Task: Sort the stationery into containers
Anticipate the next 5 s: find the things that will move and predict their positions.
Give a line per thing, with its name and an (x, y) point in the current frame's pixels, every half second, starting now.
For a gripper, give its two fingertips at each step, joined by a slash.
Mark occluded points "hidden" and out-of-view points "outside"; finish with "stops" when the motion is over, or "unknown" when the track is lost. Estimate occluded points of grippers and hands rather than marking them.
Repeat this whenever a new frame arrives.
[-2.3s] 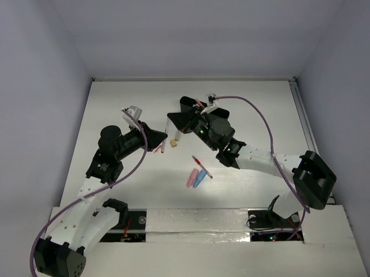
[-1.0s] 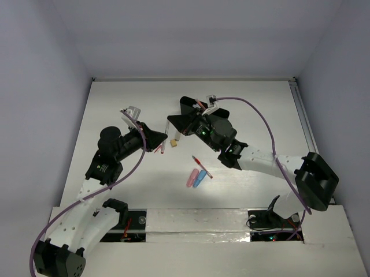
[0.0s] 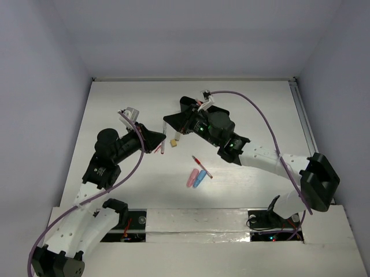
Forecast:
white pen: (164, 137) (162, 138) (162, 139) (160, 140) (159, 141) (159, 142) (157, 144) (155, 133) (153, 114) (165, 108) (188, 97)
robot's left gripper: (163, 133)/(164, 134) (162, 135)/(163, 136) (162, 135)/(163, 136) (159, 136)/(161, 137) (157, 137)/(159, 138) (158, 137)/(160, 138) (156, 139)/(158, 139) (156, 139)/(158, 139) (151, 111)/(153, 112) (155, 106)/(157, 106) (189, 98)/(191, 98)
robot's right gripper: (163, 119)/(164, 119) (163, 122)/(164, 122) (163, 123)/(164, 123) (158, 125)/(159, 125) (160, 127)/(161, 127) (160, 127)/(161, 127) (157, 129)/(158, 129) (156, 131)/(158, 130) (156, 159)/(161, 156) (194, 139)/(194, 139) (218, 138)/(218, 138)

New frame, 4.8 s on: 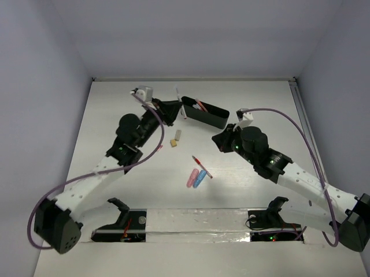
white pen: (180, 102) (200, 89) (206, 92) (205, 94) (204, 97) (204, 102) (205, 106) stops
robot's left gripper: (178, 100)/(180, 101) (199, 88)/(201, 88) (205, 91)/(207, 92) (204, 92)/(206, 92) (203, 95)/(205, 95) (200, 96)/(207, 96) (193, 95)/(204, 95) (188, 104)/(189, 104) (170, 135)/(171, 134) (167, 141)/(169, 141) (165, 143)/(167, 142)
robot's right gripper: (212, 136)/(212, 136) (224, 140)/(224, 140) (222, 142)/(222, 142) (220, 142)/(220, 142) (220, 142)/(220, 142) (219, 141)/(219, 141) (217, 143)/(217, 143) (212, 148)/(212, 148) (201, 155)/(204, 154) (196, 158)/(201, 156) (196, 160)/(200, 158)

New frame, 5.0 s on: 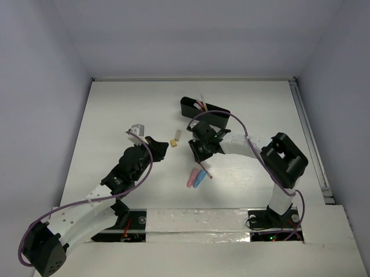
red pen: (202, 167) (202, 166) (206, 163) (196, 136) (184, 143) (179, 147) (177, 148) (172, 146) (153, 136) (137, 128) (142, 133)
robot's left gripper: (165, 143)/(167, 142) (167, 144)/(168, 144) (167, 146)/(171, 145) (177, 148)/(181, 149) (174, 146)/(181, 148) (177, 146)/(182, 147) (179, 147)/(181, 147) (174, 145)/(176, 145) (153, 134)/(155, 134) (140, 127)/(142, 128) (144, 132)/(147, 132)
robot's right gripper: (196, 160)/(200, 158) (197, 158)/(199, 157) (201, 154)/(201, 154) (193, 125)/(193, 125) (182, 133)/(182, 133) (178, 135)/(178, 135) (176, 137)/(176, 137) (175, 138)/(180, 138) (182, 136)/(182, 136) (160, 150)/(167, 148) (156, 149)/(164, 148)

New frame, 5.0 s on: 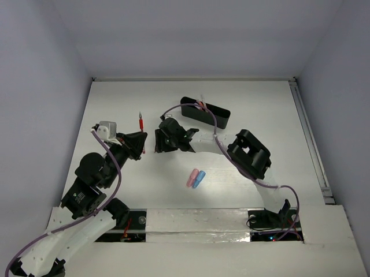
red pen: (142, 133) (141, 133) (140, 133) (140, 133) (139, 133) (146, 133) (160, 138) (169, 141) (174, 142) stops
red pen cap: (158, 149) (158, 149) (157, 149) (158, 149) hidden hidden (183, 117) (178, 115) (176, 117) stops
robot's left gripper: (144, 132)/(147, 132) (143, 132)/(145, 132) (142, 132)/(145, 133) (142, 132)/(145, 133) (142, 132)/(144, 132) (149, 132)/(151, 132) (165, 139)/(167, 140) (171, 141)/(173, 142) (175, 142)/(177, 142) stops
robot's right gripper: (156, 149)/(164, 148) (153, 147)/(159, 145) (155, 146)/(160, 144) (157, 146)/(160, 144) (159, 146)/(159, 146) (167, 145)/(167, 145) (180, 113)/(180, 113) (179, 106)/(180, 106) (178, 110)/(179, 110) stops

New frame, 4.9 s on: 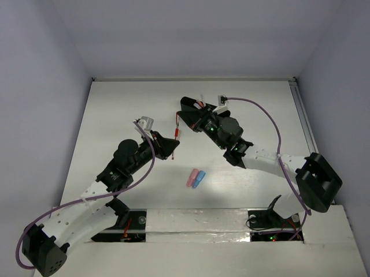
red pen: (175, 141) (176, 141) (176, 141) (176, 141) (175, 140) (175, 138) (176, 138) (175, 141) (173, 142) (171, 141) (165, 124)
red pen cap: (177, 118) (178, 118) (176, 119) (177, 119) (177, 121) (177, 123) (178, 123) (177, 126) (175, 127) (173, 126) (164, 108)
robot's left gripper: (177, 140)/(178, 141) (177, 140)/(179, 140) (178, 140)/(179, 141) (177, 140)/(178, 140) (176, 139)/(178, 140) (176, 137)/(178, 137) (177, 137)/(179, 137) (177, 141)/(178, 141) (174, 142)/(176, 142) (173, 141)/(175, 141) (168, 128)/(170, 129)
robot's right gripper: (179, 111)/(179, 111) (180, 111)/(180, 111) (178, 112)/(178, 112) (179, 112)/(179, 112) (179, 112)/(179, 112) (179, 115)/(179, 115) (179, 117)/(179, 117) (177, 122)/(177, 122) (176, 124)/(176, 124) (174, 124)/(174, 124) (172, 145)/(172, 145)

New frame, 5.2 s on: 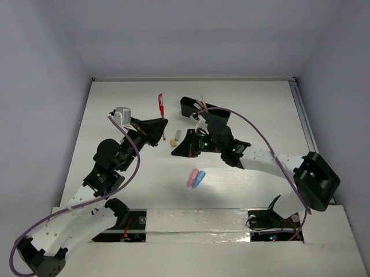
red pen: (162, 118) (166, 121) (176, 129) (185, 136) (186, 135) (192, 125) (203, 106) (208, 98) (207, 99) (205, 104) (204, 106)
red pen cap: (161, 102) (165, 104) (177, 114) (188, 121) (188, 121) (194, 112) (204, 95) (208, 87) (206, 89) (204, 95) (201, 97)
robot's left gripper: (165, 118)/(167, 119) (168, 121)/(170, 122) (181, 133)/(183, 134) (187, 137)/(188, 138) (187, 138)/(189, 139) (181, 135)/(188, 141) (163, 132)/(173, 136) (158, 133)/(168, 137) (156, 132)/(166, 136) (157, 131)/(166, 135) (160, 132)/(166, 135)
robot's right gripper: (171, 153)/(171, 153) (183, 140)/(189, 138) (183, 138)/(191, 130) (182, 134)/(189, 126) (183, 129)/(184, 129) (188, 120)/(189, 120) (204, 102)/(204, 102) (210, 88)/(210, 88) (207, 91)/(207, 91) (206, 100)/(208, 99) (204, 99)/(214, 96)

